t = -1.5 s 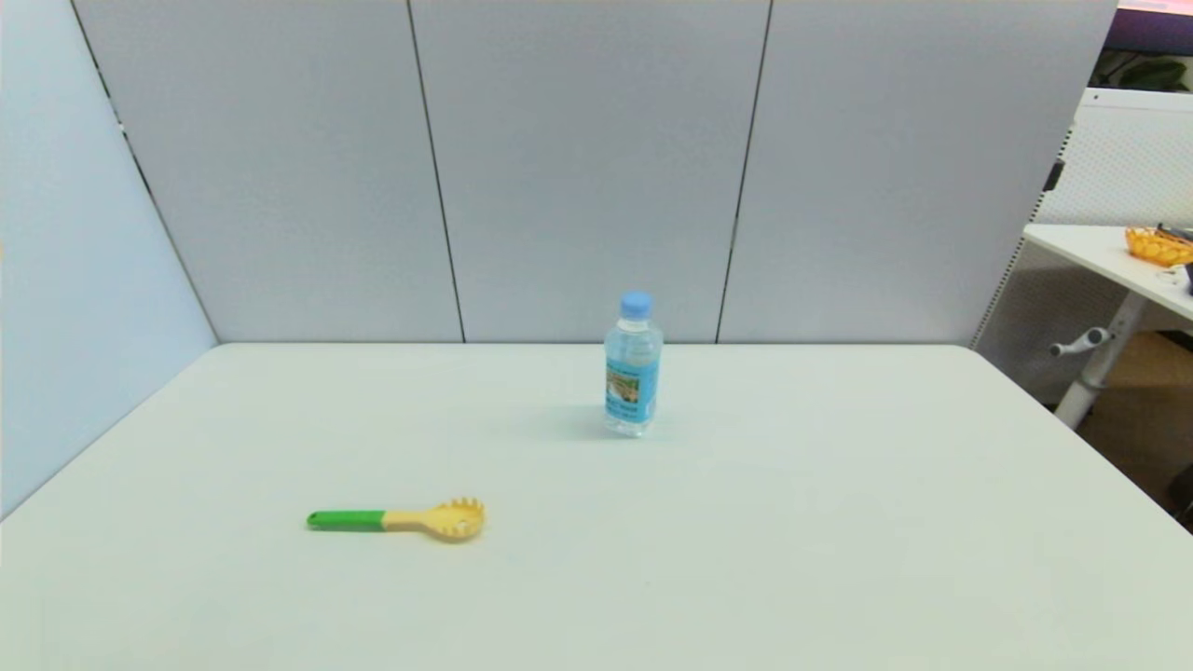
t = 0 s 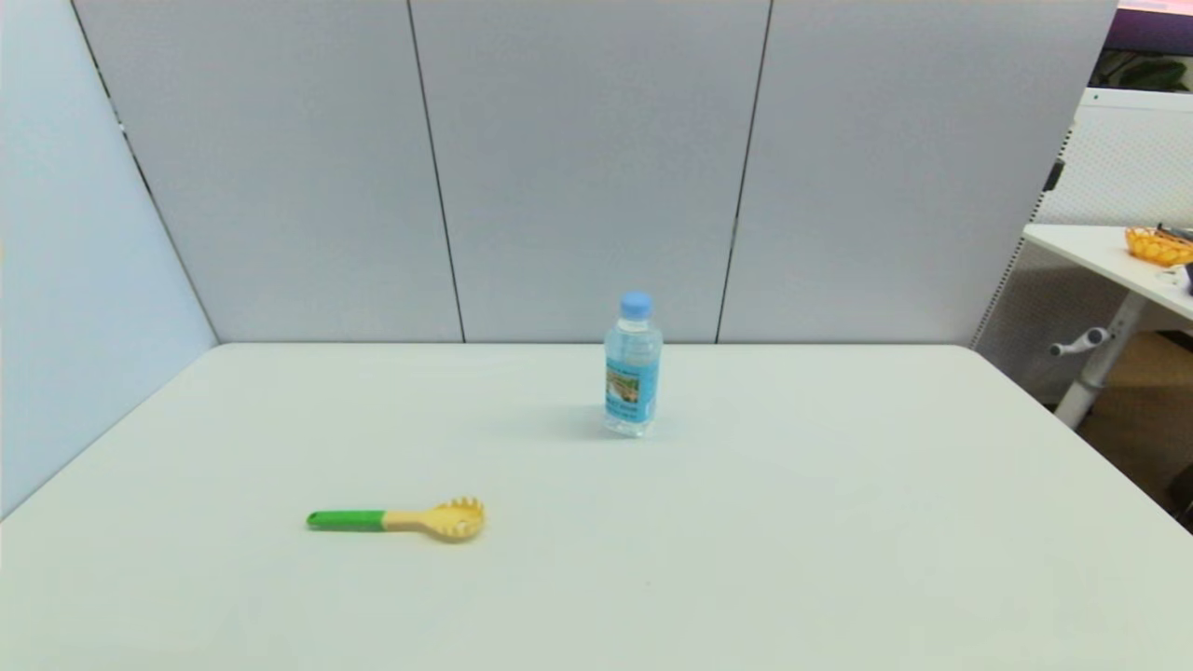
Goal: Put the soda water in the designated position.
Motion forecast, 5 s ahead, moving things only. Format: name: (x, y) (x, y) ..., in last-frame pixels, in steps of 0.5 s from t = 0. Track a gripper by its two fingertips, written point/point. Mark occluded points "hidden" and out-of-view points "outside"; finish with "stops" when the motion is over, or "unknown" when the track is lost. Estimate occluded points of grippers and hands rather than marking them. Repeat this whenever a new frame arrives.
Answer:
robot's left gripper: outside outside outside/(88, 213) (352, 140)/(403, 188) (479, 206)/(524, 248) (538, 270)/(572, 309) (578, 324)/(602, 365) (599, 330)/(623, 368) (605, 338)/(630, 371) (618, 347)/(643, 381) (629, 353)/(654, 387)

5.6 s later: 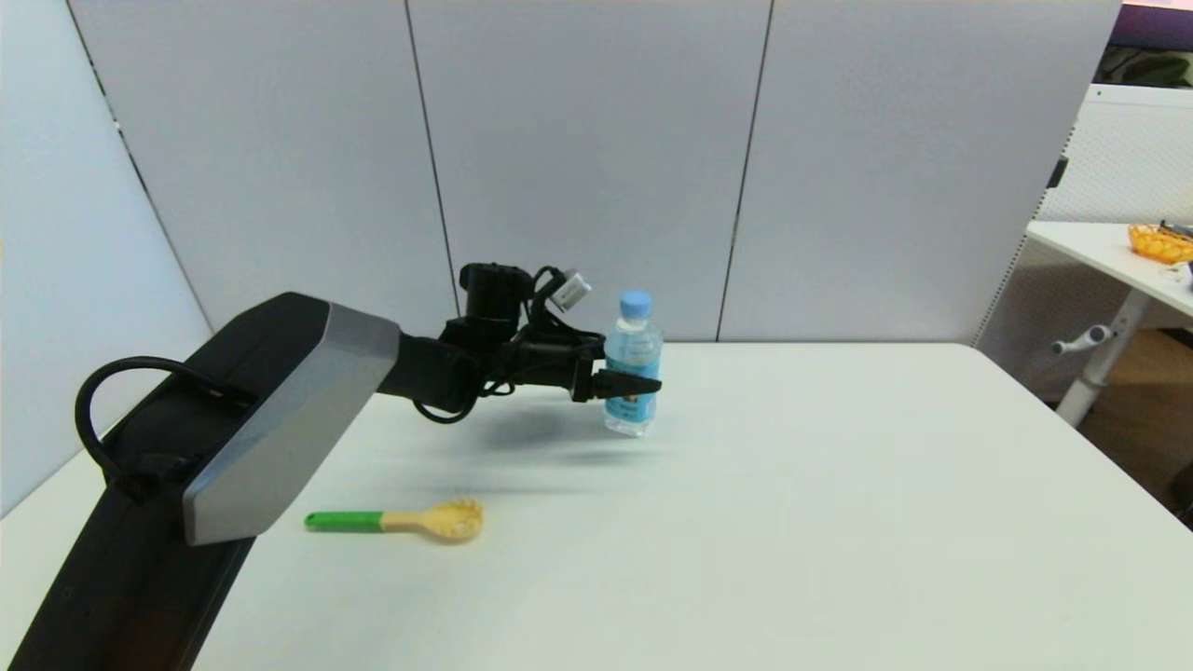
clear water bottle with blue cap: (632, 369) (632, 369) (634, 367) (644, 365) (637, 323) (552, 261) (366, 255) (224, 315) (184, 405) (191, 451) (191, 469)
robot's left gripper: (643, 353)/(669, 386) (651, 353)/(678, 386) (660, 358)/(683, 387) (665, 364)/(678, 380) (657, 328)/(672, 344) (584, 261)/(604, 274) (391, 236)/(421, 247) (209, 319)/(249, 329) (188, 406)/(231, 414) (194, 454)/(237, 462) (193, 461)/(236, 468)

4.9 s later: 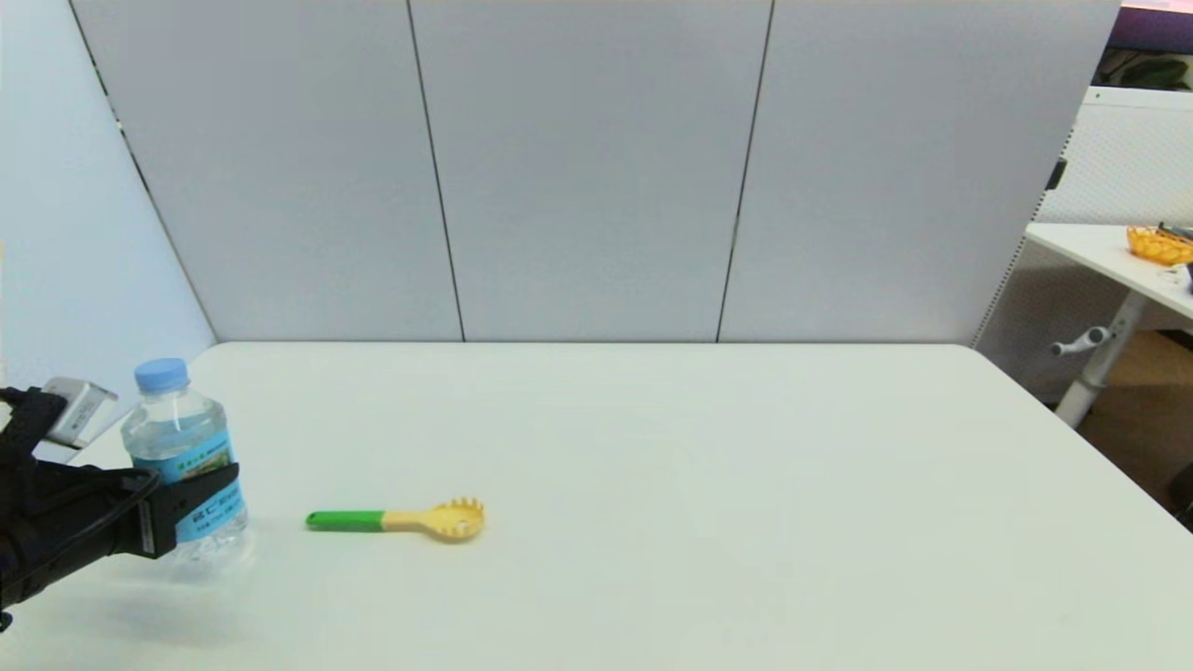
robot's left gripper: (191, 463)/(234, 470) (197, 462)/(242, 468) (181, 452)/(252, 460) (123, 421)/(216, 422) outside/(107, 410) outside/(18, 575) outside outside outside stops

